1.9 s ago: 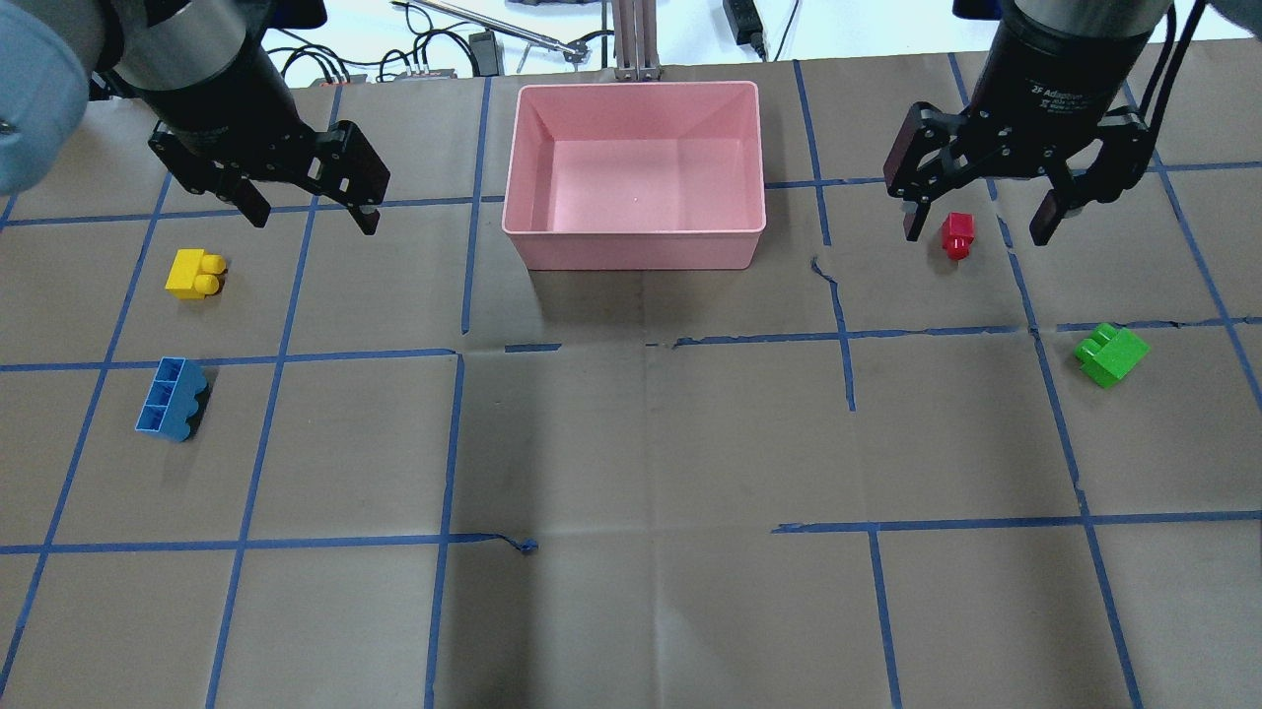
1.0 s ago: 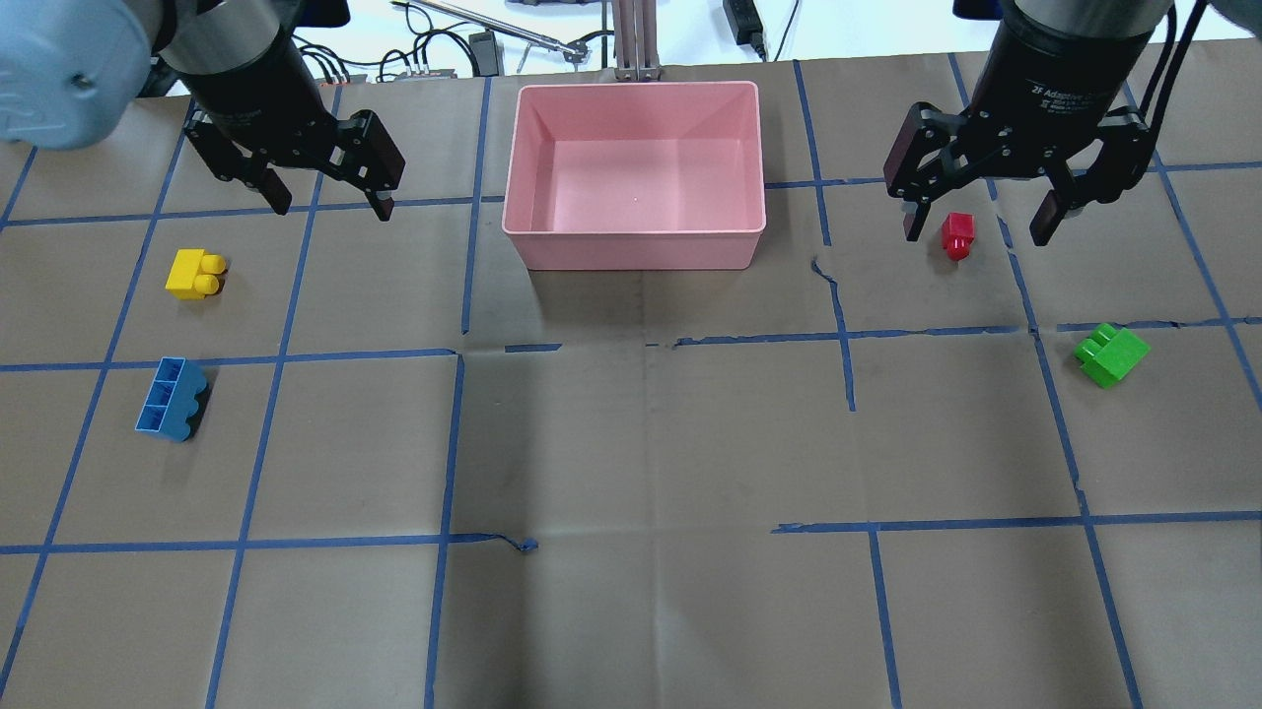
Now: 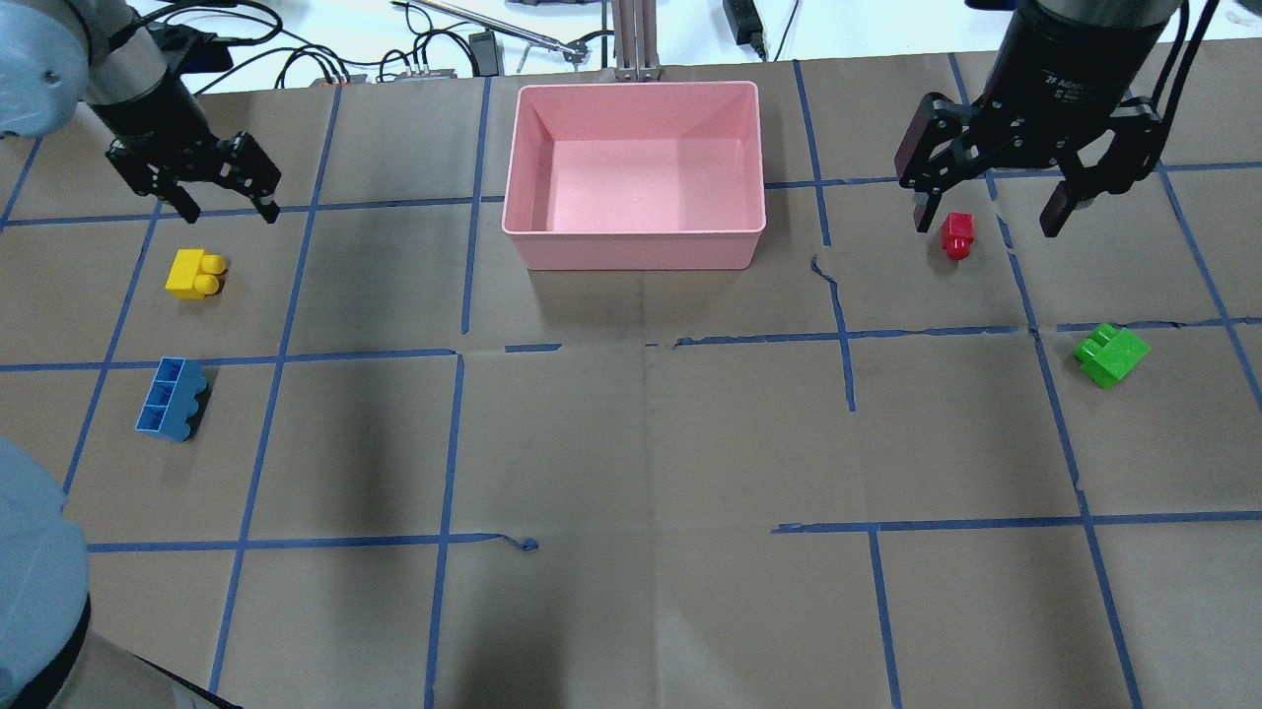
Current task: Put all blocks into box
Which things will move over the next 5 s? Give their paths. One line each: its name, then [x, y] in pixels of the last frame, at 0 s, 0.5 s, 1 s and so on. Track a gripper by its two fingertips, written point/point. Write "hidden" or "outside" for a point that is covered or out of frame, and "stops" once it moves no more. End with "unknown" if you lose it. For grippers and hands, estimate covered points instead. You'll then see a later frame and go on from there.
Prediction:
blue block: [174, 398] [174, 398] [174, 398] [200, 346] [228, 291] [281, 233] [449, 158] [538, 156] [586, 174] [597, 193] [599, 199]
green block: [1110, 354] [1110, 354] [1110, 354] [1110, 354] [1110, 354] [1110, 354] [1110, 354] [1110, 354] [1113, 354] [1118, 339] [1125, 260]
robot's left gripper: [200, 220]/[273, 220] [116, 289]/[176, 300] [145, 362]/[198, 376] [160, 382]/[192, 391] [173, 324]/[195, 329] [272, 212]/[298, 212] [443, 133]/[469, 134] [543, 138]/[569, 139] [580, 161]/[605, 163] [579, 167]/[614, 170] [485, 124]/[554, 125]
robot's right gripper: [926, 225]/[1041, 231] [1029, 205]/[1136, 205] [1184, 213]/outside [1219, 237]/outside [1134, 284]/[1176, 246] [1090, 329]/[1130, 293] [1075, 349]/[1114, 313] [1079, 364]/[1118, 329] [1095, 373]/[1128, 344] [1101, 363]/[1131, 337] [1117, 285]/[1153, 259]

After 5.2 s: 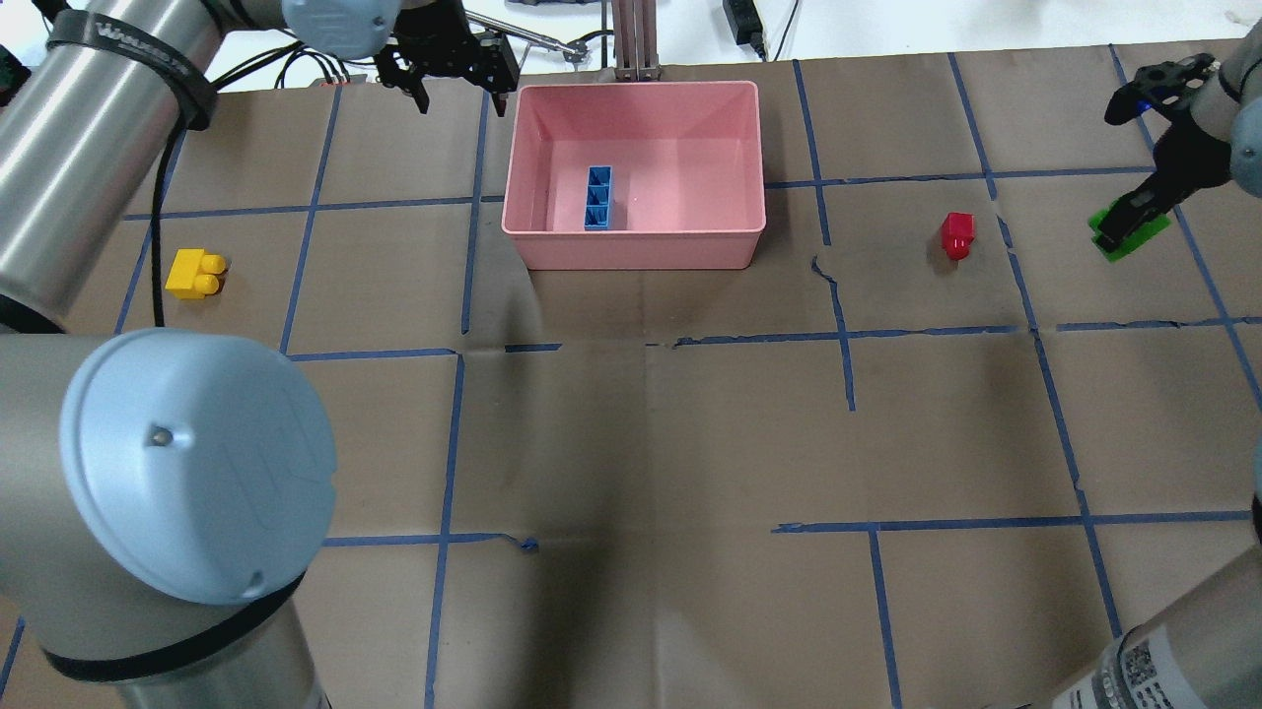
green block: [1128, 226] [976, 149] [778, 117] [702, 147] [700, 174] stops
yellow block: [195, 274] [195, 274] [195, 274] [195, 274] [193, 277] [211, 251] [305, 190] [441, 138] [538, 156] [596, 168] [597, 169]
red block: [956, 236] [956, 236] [956, 236] [956, 236] [956, 236] [956, 236] [956, 236] [956, 236] [956, 236] [967, 220] [993, 179]
robot's left gripper: [429, 112]/[499, 114] [248, 153]/[316, 157] [170, 229]/[232, 236] [167, 259]/[226, 270] [186, 272]/[223, 280] [198, 247]/[236, 256] [292, 187]/[334, 195] [442, 130]/[485, 135] [559, 144]/[602, 149] [552, 138]/[619, 145] [465, 125]/[537, 128]
robot's right gripper: [1103, 248]/[1143, 223] [964, 149]/[1014, 132] [747, 123]/[801, 119] [669, 154]/[723, 155] [670, 142]/[741, 144] [792, 104]/[872, 112] [919, 128]/[994, 134] [940, 196]/[1009, 207] [928, 229]/[994, 241] [942, 241]/[980, 247] [969, 207]/[996, 210]

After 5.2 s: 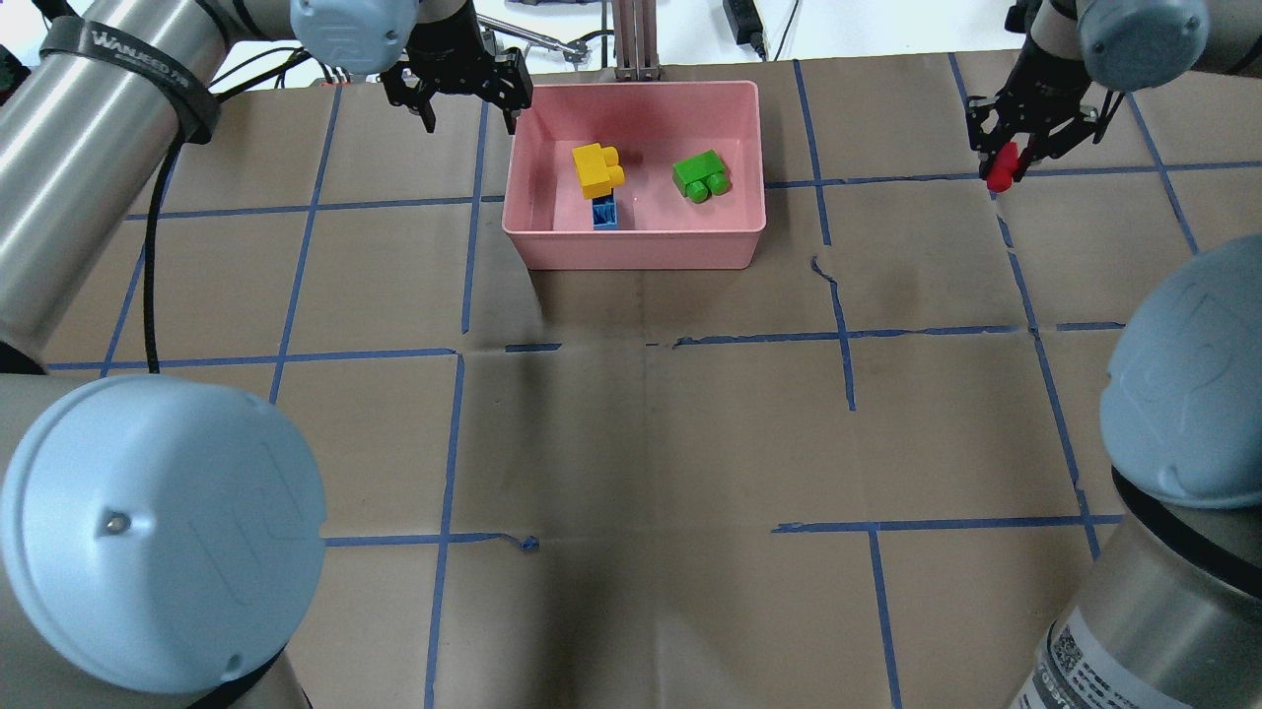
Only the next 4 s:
red block: [1002, 165] [933, 87] [773, 118] [721, 165] [727, 221] [732, 230] stops
robot's left gripper: [436, 128]/[509, 129] [370, 142]/[448, 141] [329, 154]/[413, 151] [316, 149]/[403, 145] [302, 119]/[395, 116] [280, 121]/[378, 117] [273, 155]/[375, 152] [262, 229]/[367, 226] [257, 236]/[363, 233]
robot's right gripper: [983, 175]/[1011, 179] [913, 99]/[945, 100] [737, 132]/[766, 135] [701, 157]/[730, 160] [680, 132]/[752, 138] [734, 117]/[818, 119] [860, 143]/[960, 141] [877, 238]/[981, 238] [876, 246]/[981, 246]

